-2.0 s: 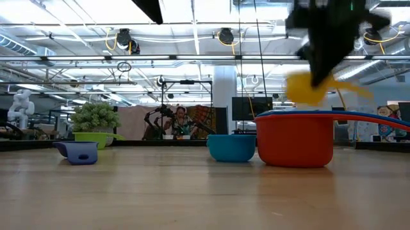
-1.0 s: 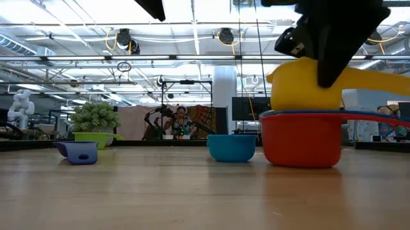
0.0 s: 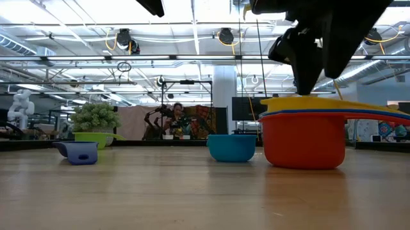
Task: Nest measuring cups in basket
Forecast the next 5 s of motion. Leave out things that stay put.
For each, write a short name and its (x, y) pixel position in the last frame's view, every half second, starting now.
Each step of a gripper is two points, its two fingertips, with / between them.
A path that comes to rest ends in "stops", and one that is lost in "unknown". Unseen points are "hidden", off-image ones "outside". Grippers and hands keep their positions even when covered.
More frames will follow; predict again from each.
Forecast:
yellow measuring cup: (314, 120) (314, 124) (314, 124) (314, 124) (316, 125) (316, 125) (316, 125) (325, 123) (333, 127) (318, 129) (290, 131)
red measuring cup: (311, 139) (311, 139) (311, 139) (311, 139) (313, 139) (313, 139) (313, 139) (323, 136) (331, 139) (315, 139) (286, 139)
blue measuring cup: (313, 132) (313, 132) (313, 132) (313, 132) (315, 132) (315, 132) (315, 132) (324, 129) (332, 132) (317, 133) (288, 135)
robot's left gripper: (158, 16)/(164, 17) (176, 2)/outside (225, 19)/(235, 7) (301, 39)/(329, 16) (313, 69)/(322, 65) (332, 87)/(340, 84) (338, 131)/(345, 130) (341, 124)/(347, 123) (335, 126)/(341, 126) (317, 134)/(321, 134) (285, 138)/(289, 138)
robot's right gripper: (327, 77)/(303, 94) (340, 71)/(324, 78) (405, 132)/(385, 136) (384, 124)/(369, 129) (399, 103)/(385, 111) (395, 120)/(390, 122) (392, 114)/(391, 115) (390, 133)/(390, 133) (397, 141)/(397, 141) (340, 116)/(340, 116) (299, 98)/(299, 98)

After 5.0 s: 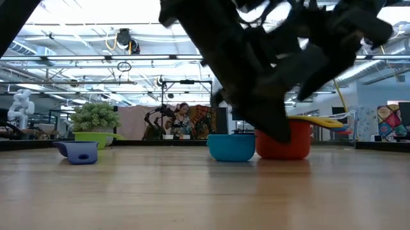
robot's left gripper: (285, 138)/(289, 138) (238, 84)/(240, 84) (132, 75)/(132, 75) (131, 55)/(132, 55) (132, 51)/(132, 51) (123, 57)/(123, 58) (128, 57)/(129, 57) (116, 63)/(116, 63) (101, 97)/(101, 97) (89, 108)/(93, 109) (90, 118)/(91, 120)
robot's right gripper: (299, 98)/(299, 98) (329, 57)/(329, 57) (357, 66)/(357, 66) (383, 78)/(383, 78) (344, 73)/(344, 73) (296, 41)/(296, 41) (285, 31)/(285, 31) (283, 41)/(283, 41) (281, 43)/(281, 43) (281, 47)/(281, 47) (286, 55)/(286, 55)

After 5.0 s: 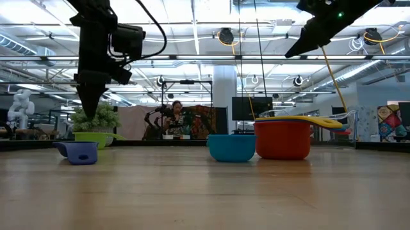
green measuring cup: (93, 140) (93, 140) (93, 140) (92, 139) (151, 85) (221, 36) (267, 43) (289, 70) (284, 80) (284, 89) (287, 109)
robot's left gripper: (90, 118)/(91, 120) (86, 131)/(86, 134) (86, 141)/(87, 145) (93, 143)/(93, 143) (150, 97)/(150, 97) (196, 54)/(195, 55) (251, 57)/(250, 57) (264, 79)/(263, 79) (261, 96)/(261, 96) (261, 101)/(260, 101) (266, 99)/(258, 102)
robot's right gripper: (286, 55)/(286, 55) (287, 57)/(287, 57) (288, 58)/(288, 58) (289, 59)/(289, 59) (291, 60)/(291, 60) (284, 56)/(284, 56) (308, 39)/(308, 39) (310, 29)/(310, 29) stops

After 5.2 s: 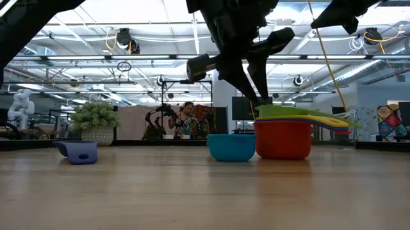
teal measuring cup: (231, 148) (231, 148) (231, 148) (231, 148) (231, 148) (231, 148) (231, 148) (231, 148) (231, 148) (231, 146) (232, 130)
robot's left gripper: (266, 99)/(257, 103) (266, 100)/(258, 104) (246, 85)/(239, 87) (213, 91)/(208, 92) (208, 92)/(204, 93) (198, 97)/(194, 96) (192, 113)/(184, 113) (222, 98)/(213, 99) (217, 126)/(209, 127) (218, 135)/(209, 138) (223, 145)/(217, 148)
robot's right gripper: (310, 27)/(310, 27) (330, 55)/(330, 55) (329, 100)/(329, 100) (332, 120)/(332, 120) (341, 106)/(341, 106) (331, 101)/(331, 101) (332, 104)/(332, 104) (331, 99)/(331, 99) (330, 83)/(330, 83) stops

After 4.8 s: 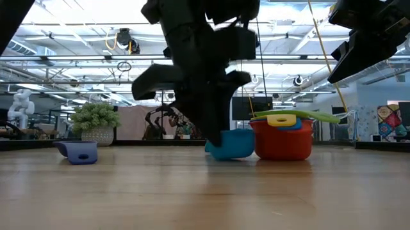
teal measuring cup: (231, 144) (233, 109) (236, 73) (245, 65) (266, 85) (261, 86) (271, 99) (281, 103) (280, 110) (275, 117) (275, 118)
robot's left gripper: (226, 143)/(219, 146) (205, 149)/(204, 150) (242, 79)/(242, 78) (262, 51)/(263, 50) (292, 67)/(293, 66) (280, 75)/(281, 74) (286, 85)/(287, 85) (299, 91)/(303, 89) (294, 93)/(309, 84) (297, 81)/(323, 62) (244, 35)/(248, 32)
robot's right gripper: (330, 80)/(330, 80) (330, 80)/(330, 80) (327, 84)/(327, 84) (323, 91)/(323, 91) (339, 94)/(339, 94) (350, 93)/(350, 93) (351, 93)/(351, 93) (352, 94)/(352, 94) (352, 94)/(352, 94) (354, 94)/(354, 94) (379, 94)/(379, 94)

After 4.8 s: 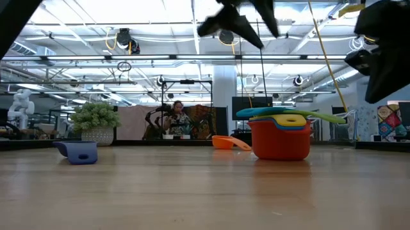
yellow measuring cup: (283, 129) (283, 129) (283, 129) (283, 129) (283, 129) (283, 129) (278, 130) (272, 130) (263, 130) stops
red measuring cup: (281, 139) (281, 139) (281, 139) (281, 139) (281, 139) (281, 139) (280, 139) (275, 139) (266, 139) (263, 139) (262, 139)
blue measuring cup: (283, 134) (283, 134) (283, 134) (283, 134) (283, 134) (283, 134) (278, 134) (273, 135) (265, 134) stops
green measuring cup: (288, 125) (288, 125) (288, 125) (288, 125) (288, 125) (288, 125) (285, 124) (275, 124) (265, 125) (262, 126) (261, 126)
teal measuring cup: (275, 118) (275, 118) (275, 118) (275, 118) (275, 118) (275, 118) (272, 119) (270, 120) (263, 121) (261, 122) (260, 122)
robot's left gripper: (265, 48)/(279, 37) (215, 45)/(215, 45) (188, 78)/(188, 78) (170, 115)/(170, 116) (194, 125)/(195, 125) (225, 137)/(225, 136) (243, 113)/(243, 113) (241, 116)/(241, 116) (234, 122)/(234, 122) (223, 101)/(223, 101) (197, 86)/(198, 86)
robot's right gripper: (369, 101)/(369, 101) (383, 102)/(383, 102) (339, 83)/(339, 83) (364, 118)/(364, 118) (345, 131)/(345, 131) (334, 129)/(334, 129) (312, 130)/(312, 130) (284, 124)/(284, 124) (284, 128)/(284, 128) (282, 75)/(282, 75) (273, 74)/(273, 74)

